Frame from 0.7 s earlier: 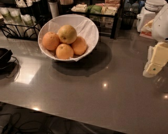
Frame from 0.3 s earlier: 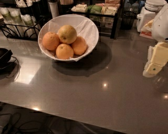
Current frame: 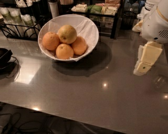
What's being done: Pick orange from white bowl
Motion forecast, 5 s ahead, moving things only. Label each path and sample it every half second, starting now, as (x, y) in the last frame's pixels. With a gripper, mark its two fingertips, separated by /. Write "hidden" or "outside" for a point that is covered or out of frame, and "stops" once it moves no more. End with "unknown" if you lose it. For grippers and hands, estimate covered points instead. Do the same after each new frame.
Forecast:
robot gripper with cream fingers: (136, 73)/(133, 29) (122, 70)/(119, 27) (106, 65)/(106, 24) (90, 53)/(94, 17) (80, 49)/(87, 15) (73, 48)/(80, 16) (65, 47)/(73, 18) (63, 44)/(71, 19) (62, 43)/(69, 21) (61, 43)/(68, 23) (61, 42)/(68, 26)

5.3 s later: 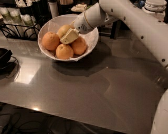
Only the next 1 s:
yellowish orange: (67, 34) (66, 33) (64, 30)
robot gripper with cream fingers: (61, 42)/(68, 26) (61, 41)/(68, 26) (59, 39)/(66, 23)

